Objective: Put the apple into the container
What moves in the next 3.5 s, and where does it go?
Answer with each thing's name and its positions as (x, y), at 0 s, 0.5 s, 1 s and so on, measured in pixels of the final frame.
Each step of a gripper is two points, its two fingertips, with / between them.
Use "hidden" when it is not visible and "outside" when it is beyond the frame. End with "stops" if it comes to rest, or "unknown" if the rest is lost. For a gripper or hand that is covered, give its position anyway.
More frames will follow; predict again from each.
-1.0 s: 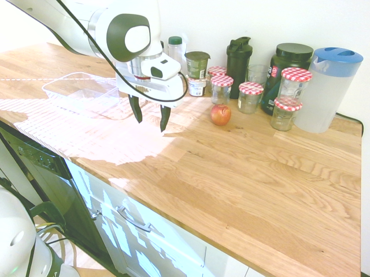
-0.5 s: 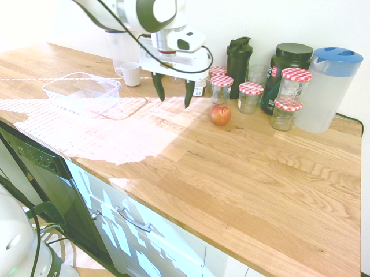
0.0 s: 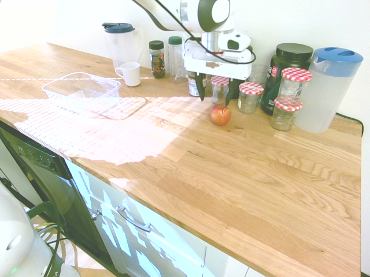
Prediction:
red apple: (220, 115) (220, 115) (220, 115) (218, 114) (216, 102) (149, 75) (97, 79) (86, 91)
gripper: (229, 104)/(206, 99) (238, 110)/(216, 105) (232, 119)/(210, 113) (231, 121)/(210, 115) (228, 111)/(210, 107) (164, 67)/(147, 65) (97, 79)/(79, 77) (96, 97)/(79, 95)

